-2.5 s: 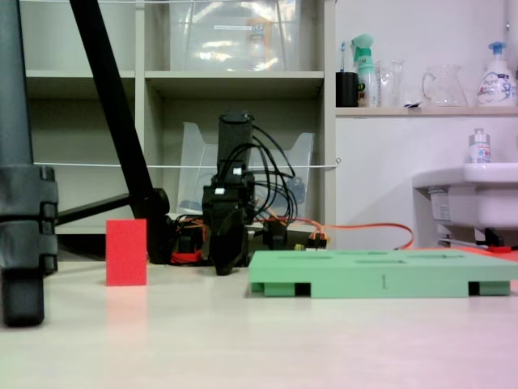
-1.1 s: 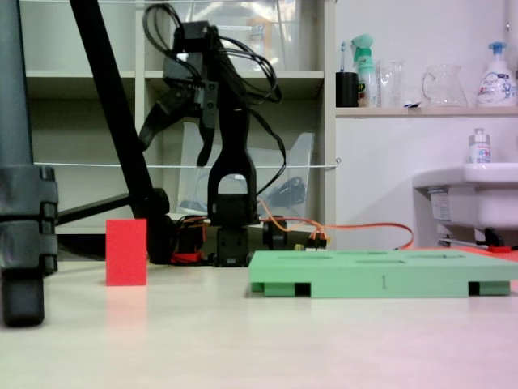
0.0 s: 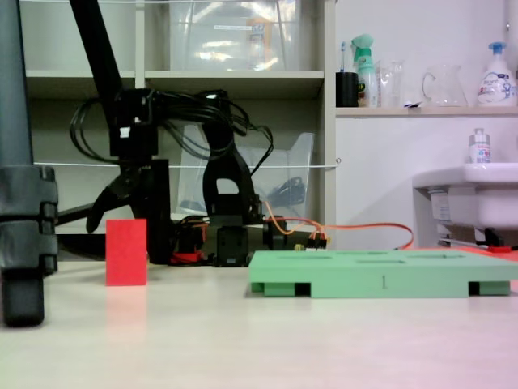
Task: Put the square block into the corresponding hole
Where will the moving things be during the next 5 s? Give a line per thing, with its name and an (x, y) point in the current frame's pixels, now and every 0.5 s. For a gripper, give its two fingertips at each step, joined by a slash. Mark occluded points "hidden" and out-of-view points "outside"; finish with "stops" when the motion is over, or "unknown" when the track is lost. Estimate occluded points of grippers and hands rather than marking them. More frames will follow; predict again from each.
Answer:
red square block: (126, 252) (133, 238) (141, 225) (175, 216) (249, 215) (323, 214) (371, 215) (379, 221) (382, 228) stops
gripper: (96, 241)/(152, 238) (112, 255)/(150, 253) (121, 247)/(153, 246) (163, 194)/(194, 193) (283, 172)/(316, 167) (333, 206)/(367, 197) (349, 217)/(383, 209) (362, 222)/(395, 215) (364, 242)/(399, 235) (365, 250)/(400, 243) (366, 247)/(401, 239)

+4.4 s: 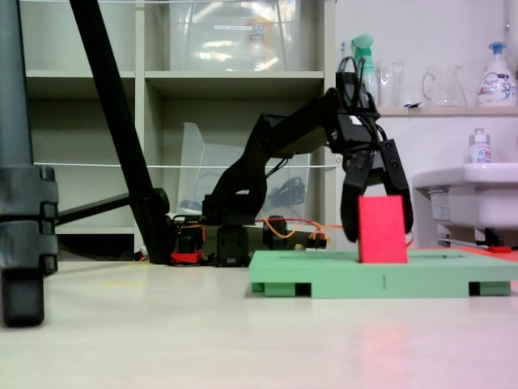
red square block: (383, 232) (381, 232) (379, 232) (372, 208) (369, 201) (372, 218) (370, 225) (370, 227) (380, 245) (383, 253) (380, 254)
gripper: (365, 250)/(400, 242) (366, 247)/(401, 239) (354, 245)/(389, 237) (349, 223)/(384, 214) (349, 221)/(382, 216) (345, 243)/(378, 240) (344, 246)/(377, 242) (346, 253)/(381, 248) (361, 272)/(396, 267) (332, 254)/(381, 248) (225, 87)/(268, 103)

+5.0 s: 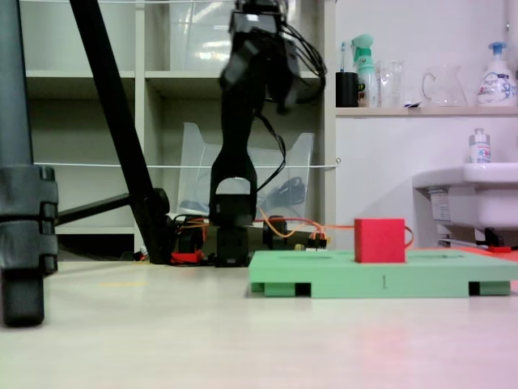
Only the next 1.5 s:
gripper: (225, 87)/(268, 103) (163, 111)/(192, 142) (214, 227)/(218, 255) (220, 255)/(224, 278)

